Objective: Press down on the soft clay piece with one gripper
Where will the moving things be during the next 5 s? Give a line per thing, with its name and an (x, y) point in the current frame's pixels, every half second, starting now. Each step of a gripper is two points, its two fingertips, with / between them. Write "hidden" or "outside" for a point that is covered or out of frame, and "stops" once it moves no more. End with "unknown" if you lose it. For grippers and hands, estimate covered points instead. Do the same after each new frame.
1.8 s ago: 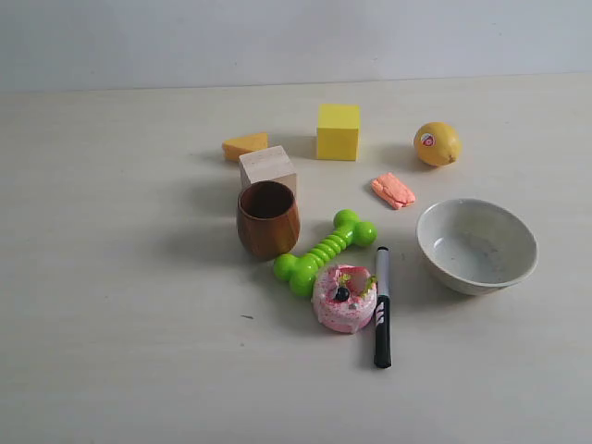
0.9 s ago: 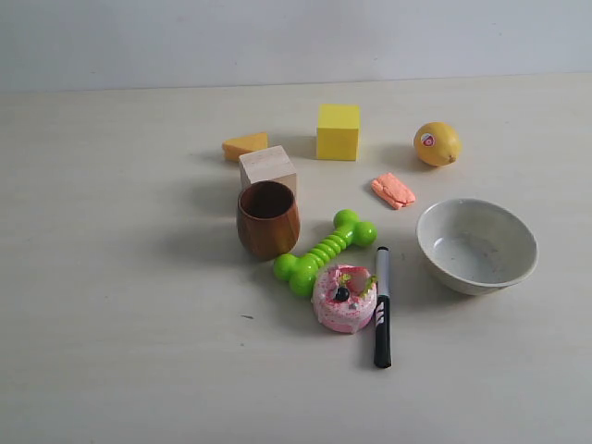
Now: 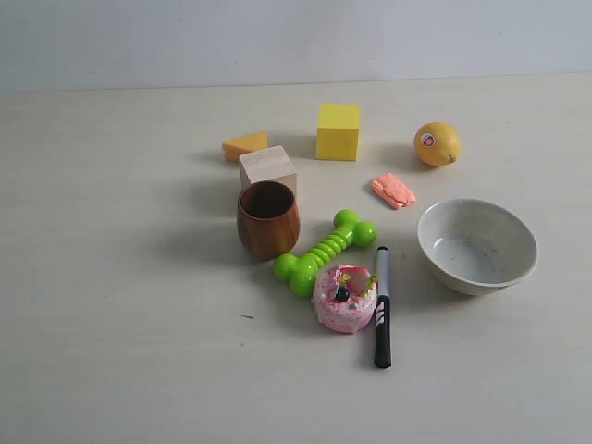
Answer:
robot's right gripper: outside outside outside outside outside (496, 24)/(496, 24) (433, 87)/(433, 87) (408, 125)/(409, 125) (395, 153)/(395, 153) (410, 160)/(411, 160) (392, 174)/(392, 174)

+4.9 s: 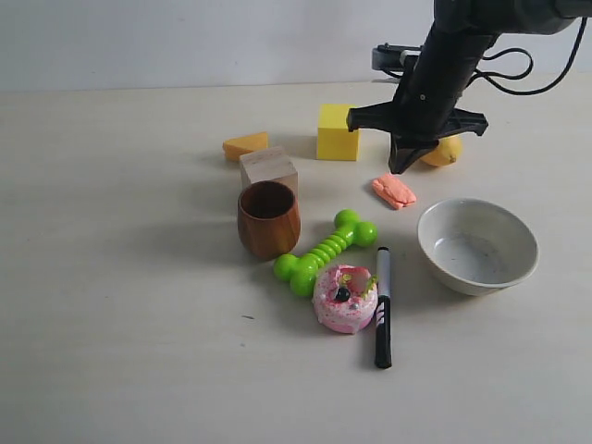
robot's right gripper: (393, 168)/(393, 168) (392, 181)/(392, 181) (391, 190)/(392, 190) (390, 197)/(390, 197) (390, 207)/(391, 207) (389, 211)/(390, 211) stops

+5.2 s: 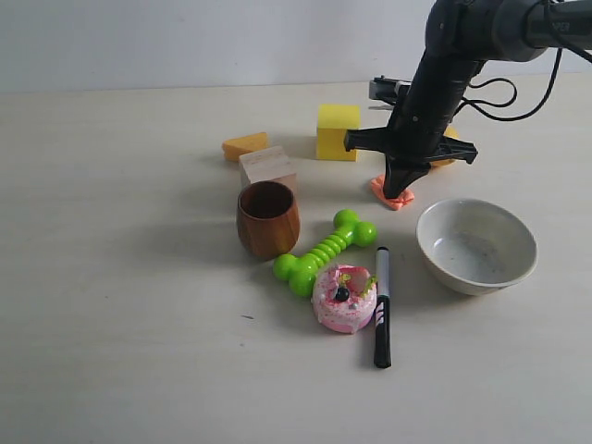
robot's right gripper: (388, 211)/(389, 211) (389, 206)/(389, 206) (389, 202)/(390, 202) (392, 199)/(393, 199) (392, 195)/(392, 195) (383, 147)/(383, 147) (407, 129)/(408, 129) outside outside outside outside

